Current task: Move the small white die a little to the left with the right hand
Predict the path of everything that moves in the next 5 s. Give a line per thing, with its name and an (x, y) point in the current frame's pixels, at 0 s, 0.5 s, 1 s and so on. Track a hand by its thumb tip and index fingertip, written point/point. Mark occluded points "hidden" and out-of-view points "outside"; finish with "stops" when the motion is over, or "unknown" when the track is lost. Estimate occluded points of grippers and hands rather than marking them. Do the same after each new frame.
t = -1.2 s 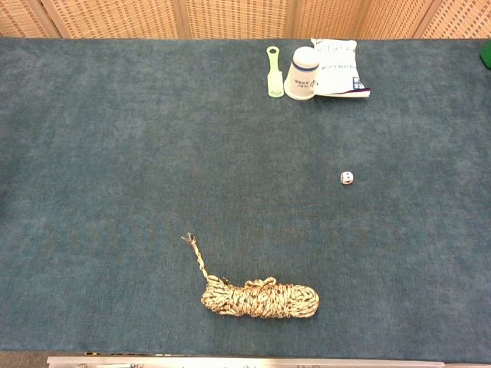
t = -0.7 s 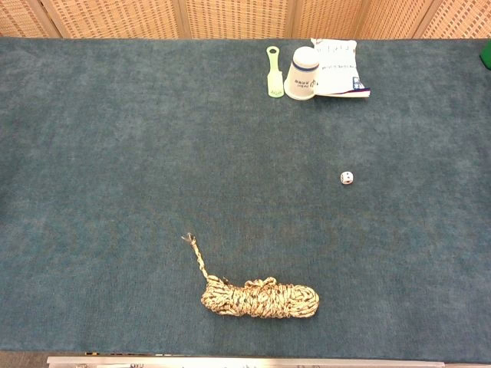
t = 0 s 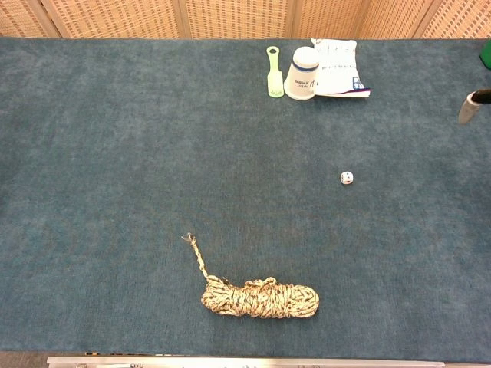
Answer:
small white die: (347, 178) (347, 178) (347, 178) (347, 178) (347, 178) (347, 178) (347, 178) (346, 178) (340, 178) (334, 180) (331, 181)
silver five-fingered robot hand: (489, 107)/(463, 122) (446, 136)/(423, 151) (417, 148)/(400, 164) (402, 154)/(389, 170) (394, 158)/(382, 173) (382, 161)/(372, 175) (373, 161)/(363, 176) (366, 163)/(357, 177) (358, 163)/(349, 178) (354, 162)/(345, 176) (351, 163)/(342, 177)

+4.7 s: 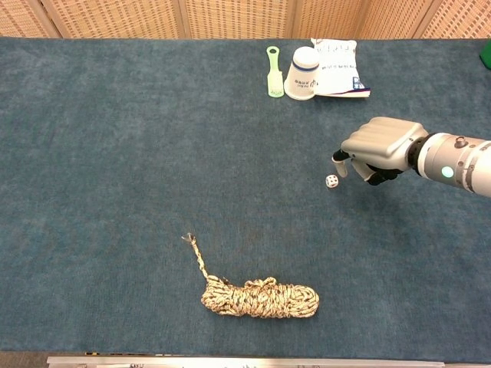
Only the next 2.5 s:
small white die: (331, 181) (331, 182) (325, 184) (321, 187) stops
silver five-fingered robot hand: (353, 161)/(344, 176) (349, 165)/(340, 179) (342, 167)/(332, 181) (335, 168)/(325, 182) (343, 159)/(327, 169) (422, 112)/(387, 109)

